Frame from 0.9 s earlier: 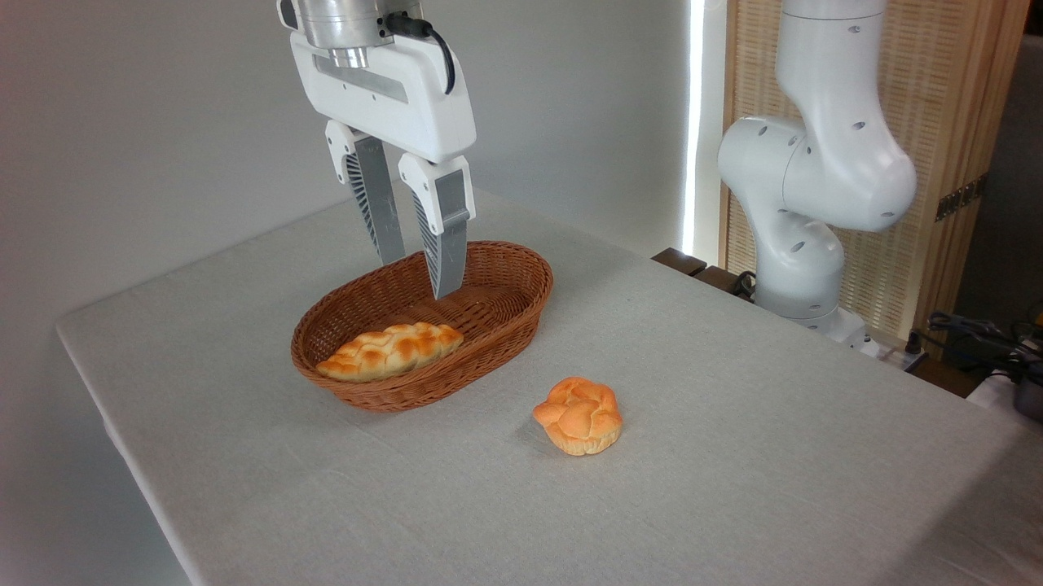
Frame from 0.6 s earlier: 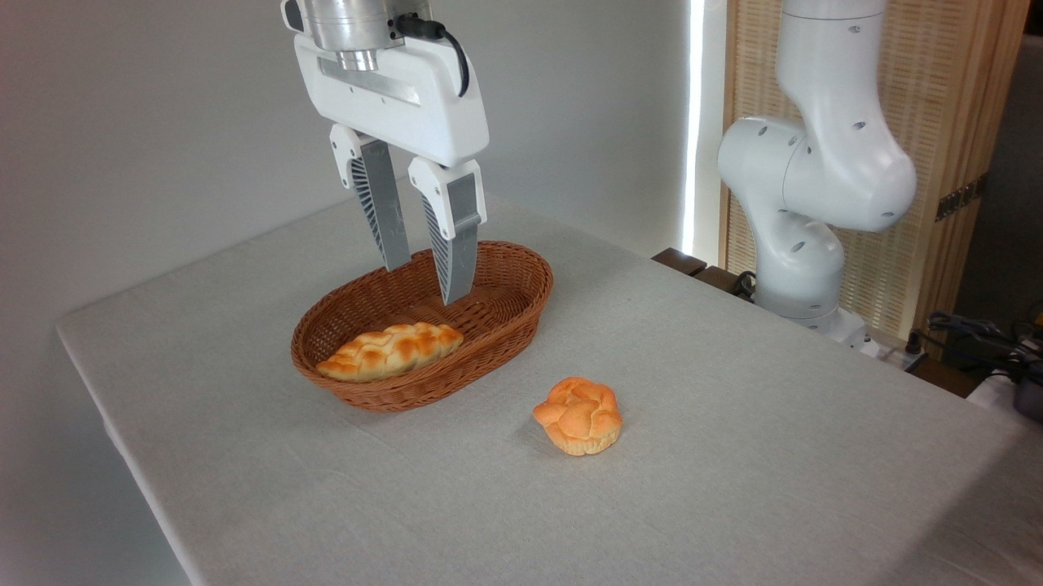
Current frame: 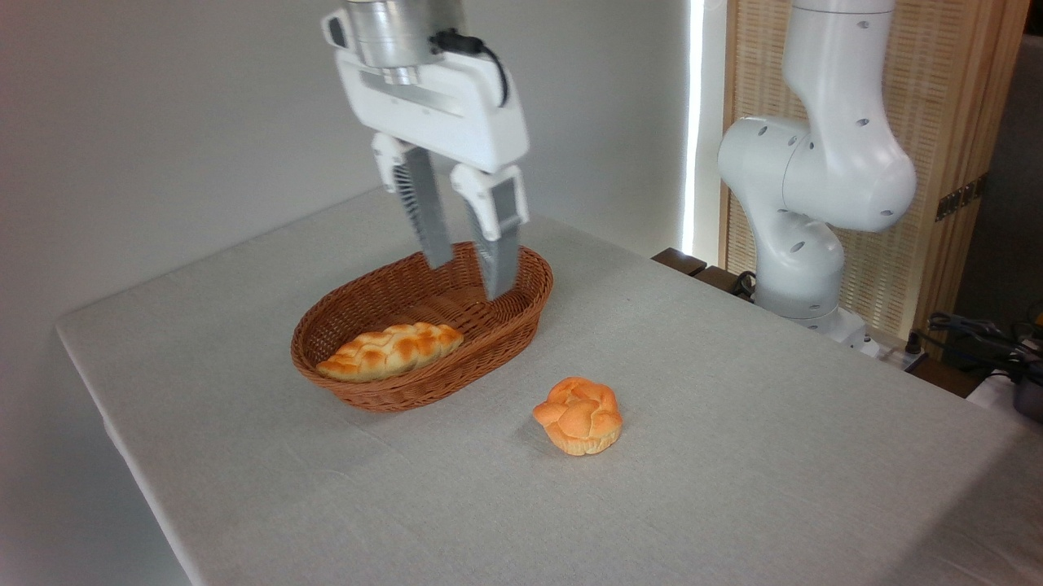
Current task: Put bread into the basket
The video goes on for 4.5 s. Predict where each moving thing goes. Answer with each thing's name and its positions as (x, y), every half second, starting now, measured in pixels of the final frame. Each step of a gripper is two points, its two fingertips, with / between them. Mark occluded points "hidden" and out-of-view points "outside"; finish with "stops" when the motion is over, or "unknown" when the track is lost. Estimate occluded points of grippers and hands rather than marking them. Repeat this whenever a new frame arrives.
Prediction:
round orange bread roll: (579, 415) (579, 415) (579, 415) (580, 417) (572, 413) (502, 270) (448, 269) (466, 313) stops
robot gripper: (438, 265)/(495, 298) (530, 308)/(587, 335) (548, 383)/(603, 417) (551, 402)/(601, 433) (559, 404)/(590, 422) (492, 251)/(518, 269) (437, 256)/(460, 269) (430, 265)/(468, 286) (404, 243)/(448, 273) (402, 248)/(456, 282)

